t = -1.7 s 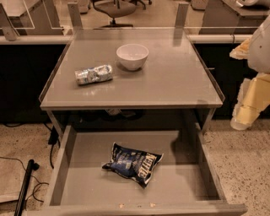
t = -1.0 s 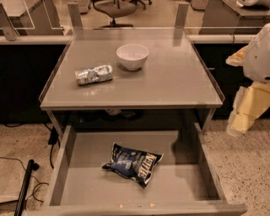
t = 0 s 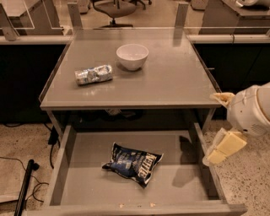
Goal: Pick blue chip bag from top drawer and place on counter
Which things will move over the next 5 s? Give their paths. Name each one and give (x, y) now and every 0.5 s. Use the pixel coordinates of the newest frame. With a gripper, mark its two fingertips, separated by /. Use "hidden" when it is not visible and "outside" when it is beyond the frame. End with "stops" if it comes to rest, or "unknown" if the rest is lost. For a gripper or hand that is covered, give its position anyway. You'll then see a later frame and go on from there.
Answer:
robot gripper: (211, 96)/(206, 162) (204, 103)/(199, 167) (198, 110)/(192, 172) (186, 122)/(180, 181) (170, 137)/(163, 195) (158, 138)/(149, 194) (151, 139)/(138, 193) (146, 140)/(131, 192) (143, 142)/(126, 190) (142, 142)/(123, 188) (138, 147)/(123, 180)

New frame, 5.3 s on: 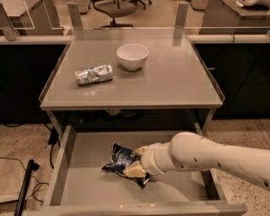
blue chip bag: (132, 164) (131, 163) (130, 163) (132, 158) (139, 153) (148, 144) (160, 124) (165, 105) (170, 87) (169, 77) (166, 70)
robot gripper: (133, 152)/(124, 172) (132, 153)/(125, 168) (132, 154)/(125, 167) (134, 148)/(127, 160) (141, 142)/(135, 155) (151, 133)/(145, 146) (165, 111)/(158, 126) (171, 92)/(163, 108) (177, 73)/(167, 90) (175, 63)/(166, 78) (173, 57)/(164, 70)

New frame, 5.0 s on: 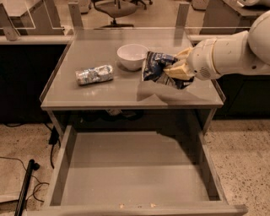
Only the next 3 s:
robot gripper: (173, 57)/(164, 70) (170, 58)/(161, 71) (173, 62)/(164, 73) (174, 61)/(165, 73) (176, 61)/(167, 72) (180, 58)/(166, 77) (190, 48)/(160, 91)

